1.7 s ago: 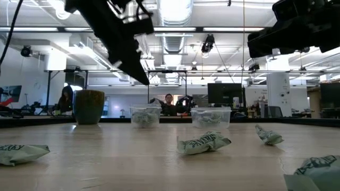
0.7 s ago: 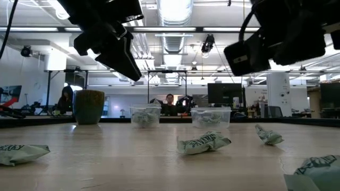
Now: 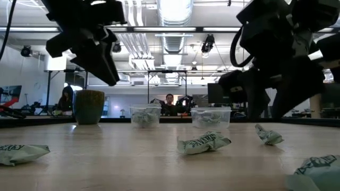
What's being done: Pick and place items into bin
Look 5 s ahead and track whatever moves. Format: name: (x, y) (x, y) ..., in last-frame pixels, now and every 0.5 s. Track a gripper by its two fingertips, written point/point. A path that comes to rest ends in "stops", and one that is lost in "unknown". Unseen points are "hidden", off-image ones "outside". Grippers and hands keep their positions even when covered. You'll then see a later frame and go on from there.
pale green snack packet: (269, 136) (271, 136) (275, 136) (273, 136) (264, 119) (214, 85) (201, 86) (202, 100) (204, 113) stops
robot's left gripper: (117, 81)/(115, 84) (114, 73)/(112, 75) (113, 73)/(111, 76) (113, 73)/(112, 76) (114, 72)/(113, 75) (115, 72)/(114, 74) (115, 72)/(114, 75) (115, 72)/(113, 75) (115, 72)/(113, 75) (117, 71)/(115, 71) (105, 65)/(99, 61)
robot's right gripper: (271, 115)/(253, 117) (269, 139)/(251, 138) (277, 140)/(258, 140) (273, 143)/(265, 143) (265, 129)/(265, 129) (208, 80)/(208, 80) (203, 83)/(203, 83) (205, 97)/(205, 97) (206, 99)/(206, 98) (205, 96)/(203, 93) (211, 98)/(207, 97)

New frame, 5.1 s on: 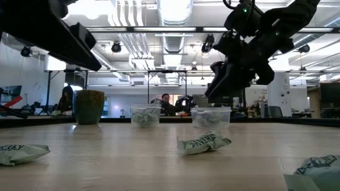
pale green snack packet: (18, 154) (18, 154) (18, 154) (20, 152) (25, 147) (29, 142) (131, 81) (149, 86) (149, 93) (147, 97) (146, 103)
robot's left gripper: (101, 66)/(93, 61) (72, 87)/(56, 78) (56, 122)/(33, 119) (34, 148)/outside (27, 157)/(10, 159) (37, 144)/(36, 144) (135, 80)/(135, 80) (151, 85)/(151, 86) (152, 93)/(152, 93) (149, 96)/(149, 96) (148, 99)/(148, 99)
robot's right gripper: (211, 97)/(207, 96) (208, 89)/(203, 89) (209, 89)/(204, 90) (209, 89)/(205, 90) (209, 89)/(205, 90) (208, 89)/(206, 90) (209, 90)/(206, 90) (211, 93)/(208, 93) stops

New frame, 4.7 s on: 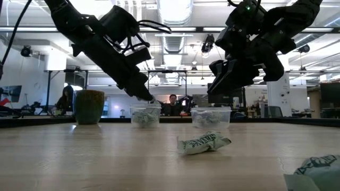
pale green snack packet: (147, 99) (146, 106) (145, 112) stops
robot's left gripper: (149, 98)/(149, 98) (147, 97)/(149, 99) (150, 90)/(154, 93) (146, 63)/(147, 63) (141, 53)/(139, 52) (136, 62)/(134, 62) (136, 62)/(134, 62) (136, 62)/(134, 62) (136, 62)/(134, 62) (137, 61)/(135, 61) (137, 60)/(136, 59)
robot's right gripper: (212, 94)/(209, 94) (212, 94)/(209, 94) (212, 94)/(209, 94) (222, 80)/(217, 81) (222, 87)/(213, 88) (212, 127)/(196, 127) (216, 139)/(200, 138) (207, 133)/(200, 132) (199, 121)/(198, 121) (208, 125)/(195, 124) (209, 132)/(198, 130)

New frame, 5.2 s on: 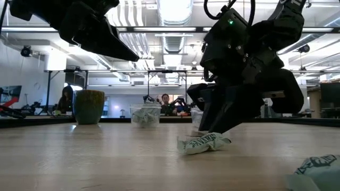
pale green snack packet: (204, 135) (202, 116) (201, 97) (203, 98) (209, 112) (209, 115) (209, 116) (209, 116) hidden hidden hidden
robot's right gripper: (210, 134)/(202, 133) (203, 133)/(202, 133) (197, 112)/(197, 112) (209, 85)/(209, 85) (210, 104)/(210, 104) (211, 103)/(210, 101) (222, 82)/(213, 85) (236, 36)/(218, 43) (225, 98)/(207, 101) (220, 148)/(202, 146) (215, 147)/(207, 146)

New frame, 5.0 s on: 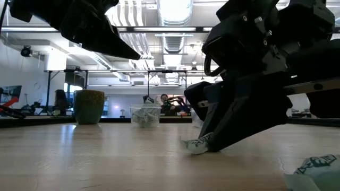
pale green snack packet: (201, 144) (198, 98) (199, 79) (205, 97) (210, 114) stops
pale green snack packet: (321, 175) (321, 175) (321, 175) (321, 175) (321, 175) (321, 175) (321, 175) (321, 175) (321, 176) (313, 172) (296, 165)
robot's left gripper: (139, 58)/(137, 57) (139, 58)/(137, 57) (138, 58)/(137, 58) (138, 58)/(137, 57) (138, 58)/(137, 57) (142, 62)/(139, 60) (161, 56)/(156, 54) (136, 68)/(131, 67) (132, 78)/(127, 77) stops
robot's right gripper: (215, 147)/(207, 146) (206, 108)/(205, 108) (204, 74)/(204, 73) (212, 101)/(212, 100) (211, 105)/(210, 103) (212, 85)/(208, 85) (247, 69)/(231, 74) (316, 12)/(272, 30) outside/(306, 77) outside/(294, 160) (331, 181)/(277, 174)

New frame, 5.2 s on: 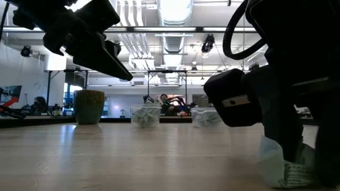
pale green snack packet: (291, 164) (251, 77) (206, 45) (208, 61) (210, 78) (211, 102) (211, 114) stops
robot's left gripper: (131, 78)/(127, 77) (131, 78)/(127, 78) (137, 69)/(134, 67) (141, 63)/(138, 62) (141, 62)/(141, 63) (144, 57)/(145, 58) (147, 52)/(149, 52) (147, 48)/(149, 47) (142, 49)/(144, 48) (125, 45)/(127, 44) (109, 39)/(110, 37)
robot's right gripper: (311, 178)/(277, 172) (251, 86)/(251, 86) (205, 46)/(205, 46) (207, 73)/(207, 73) (206, 83)/(206, 83) (210, 88)/(209, 88) (207, 83)/(205, 83) (210, 62)/(207, 63) (228, 48)/(226, 51) (246, 32)/(243, 36) (253, 28)/(250, 32)

